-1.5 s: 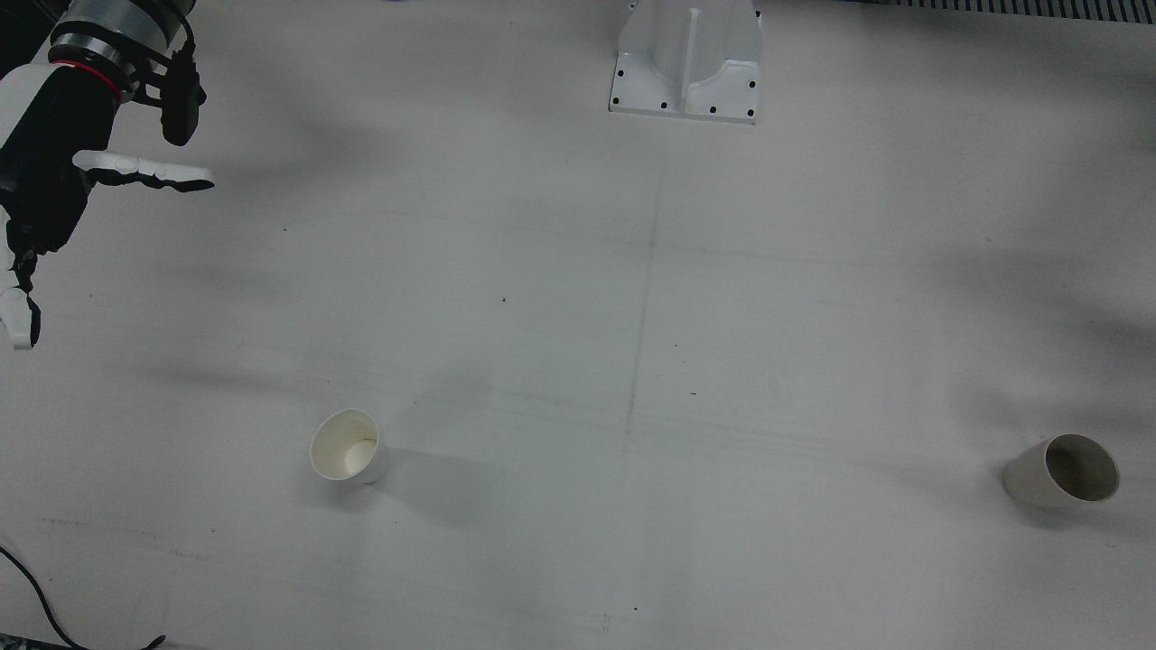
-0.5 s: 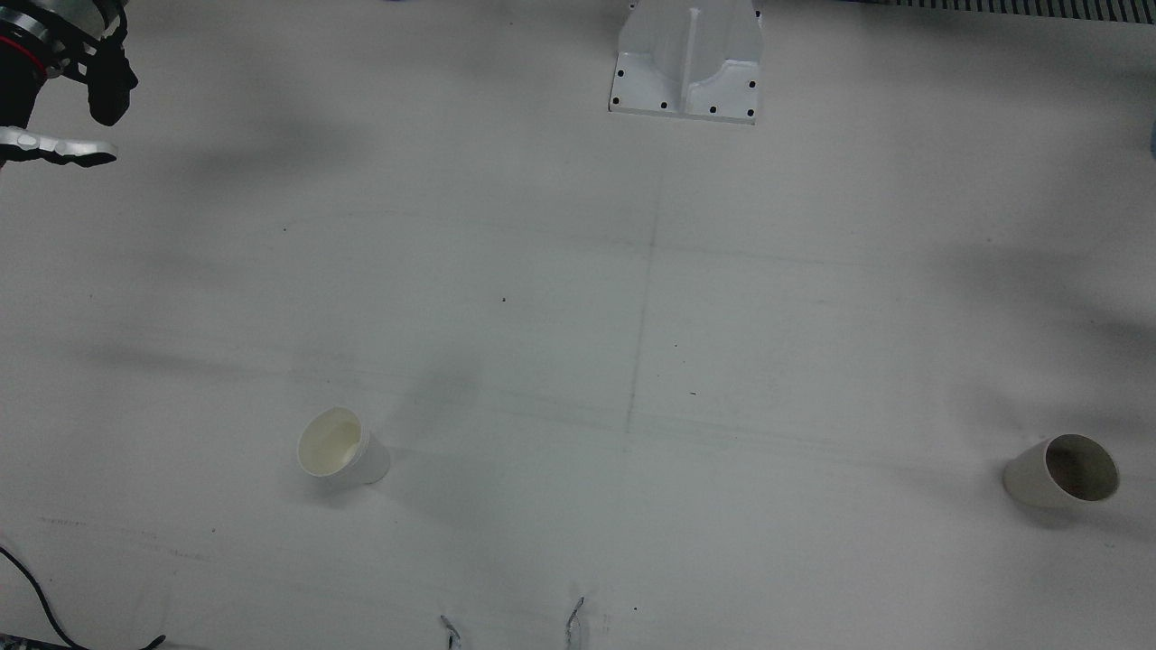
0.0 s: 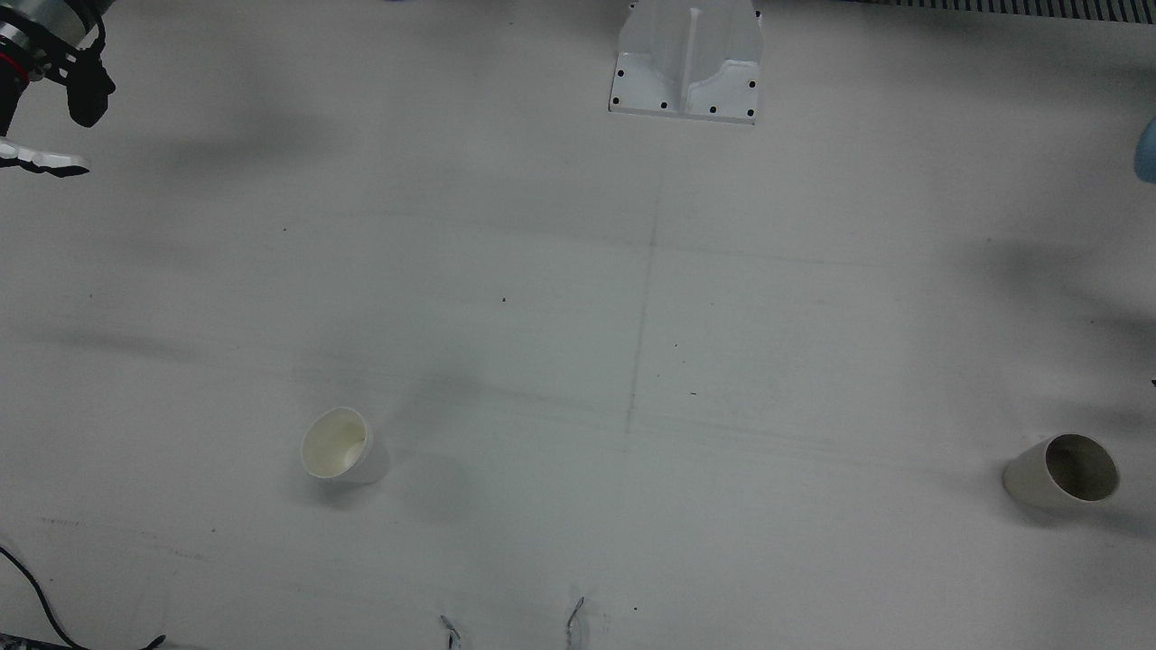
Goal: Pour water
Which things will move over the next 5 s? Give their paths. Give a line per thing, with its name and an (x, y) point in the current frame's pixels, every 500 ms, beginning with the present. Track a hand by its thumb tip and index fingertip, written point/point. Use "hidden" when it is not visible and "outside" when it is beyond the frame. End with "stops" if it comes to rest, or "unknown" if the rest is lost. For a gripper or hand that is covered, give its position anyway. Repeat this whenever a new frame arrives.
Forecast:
gray-beige cup: (1060, 471) (1060, 471) (1060, 471) (1060, 471) (1060, 471) (1060, 471) (1059, 471) (1058, 469) (1064, 464) (1057, 455) (1053, 446)
left robot hand: (87, 170)/(0, 325) (81, 177)/(0, 331) (75, 184)/(0, 337) (69, 191)/(0, 343) (72, 193)/(0, 345) (76, 194)/(0, 346) (77, 196)/(0, 348) (76, 198)/(0, 350) (76, 201)/(0, 354) (86, 219)/(0, 371) (125, 249)/(27, 400)
right robot hand: outside outside outside (1065, 381)/(1152, 569) (1051, 388)/(1133, 575) (1037, 394)/(1113, 580) (1024, 397)/(1090, 574) (1016, 400)/(1063, 549) (1034, 428)/(1048, 493) (1028, 419)/(1040, 484) (1023, 410)/(1034, 476)

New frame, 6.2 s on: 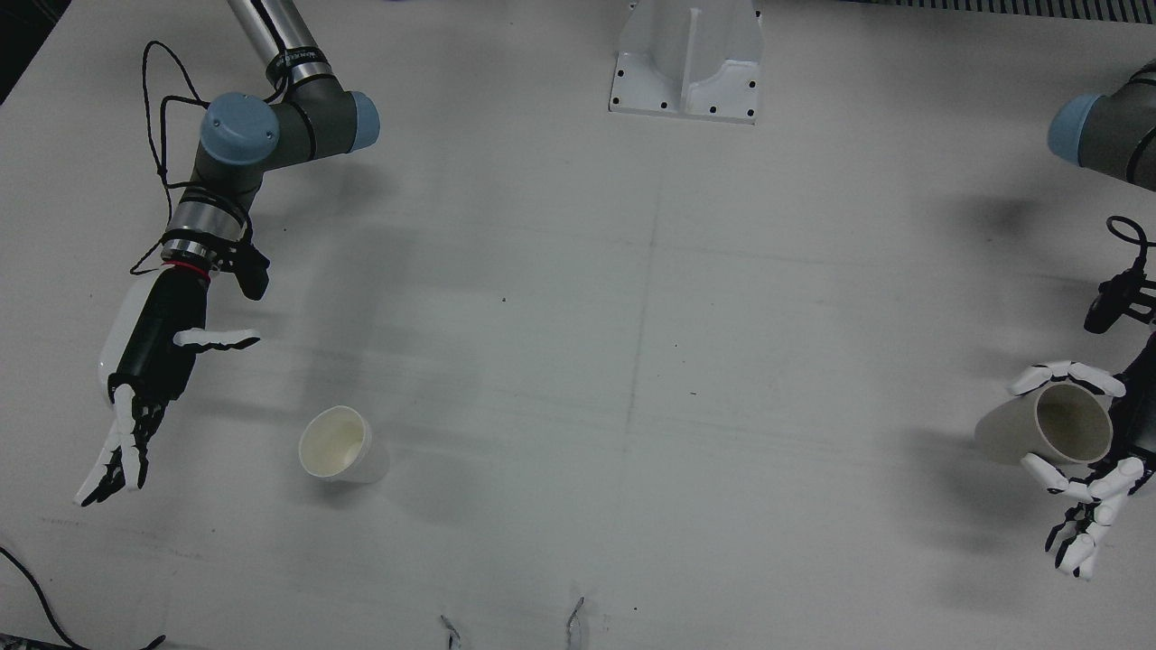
white paper cup: (343, 446) (343, 446) (344, 447) (346, 449) (348, 449) (352, 446) (355, 441) (357, 434) (360, 426) (357, 408) (348, 382)
gray-beige cup: (1044, 424) (1047, 423) (1048, 422) (1048, 422) (1048, 422) (1052, 423) (1062, 425) (1038, 421) (991, 412) (870, 380) (685, 328)
left robot hand: (258, 338)/(134, 486) (286, 367)/(173, 495) (314, 385)/(209, 505) (344, 398)/(243, 516) (374, 406)/(279, 522) (398, 403)/(318, 508) (409, 400)/(354, 483) (417, 397)/(370, 468) (422, 395)/(374, 459) (423, 379)/(370, 443) (421, 350)/(361, 419)
right robot hand: (1011, 390)/(1022, 459) (1013, 389)/(1025, 457) (1013, 388)/(1026, 457) (1013, 388)/(1026, 457) (1013, 388)/(1026, 457) (1019, 389)/(1031, 458) (1032, 391)/(1044, 460) (1010, 386)/(1018, 454) (963, 375)/(966, 444) (846, 343)/(840, 410) (667, 290)/(649, 356)

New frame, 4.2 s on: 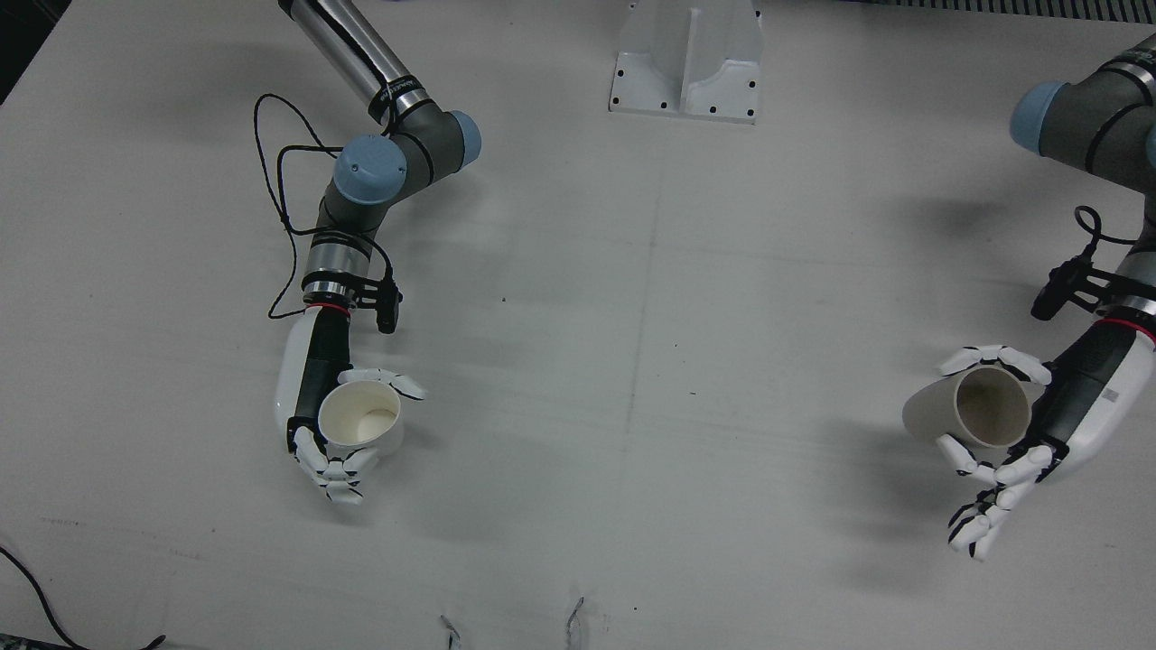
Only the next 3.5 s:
white paper cup: (361, 422) (352, 396) (354, 343) (413, 206) (482, 215) (551, 223) (416, 237) (235, 251)
gray-beige cup: (968, 408) (783, 356) (627, 311) (622, 304) (622, 306) (623, 308) (732, 363) (862, 428)
left robot hand: (424, 394)/(376, 455) (423, 365)/(366, 431) (433, 314)/(366, 383) (495, 194)/(423, 256) (532, 196)/(501, 271) (568, 198)/(580, 285) (468, 224)/(435, 297) (336, 255)/(237, 307)
right robot hand: (941, 370)/(941, 439) (762, 318)/(750, 385) (612, 272)/(589, 337) (612, 264)/(584, 329) (611, 266)/(584, 331) (611, 268)/(585, 333) (708, 322)/(695, 394) (824, 385)/(825, 466)

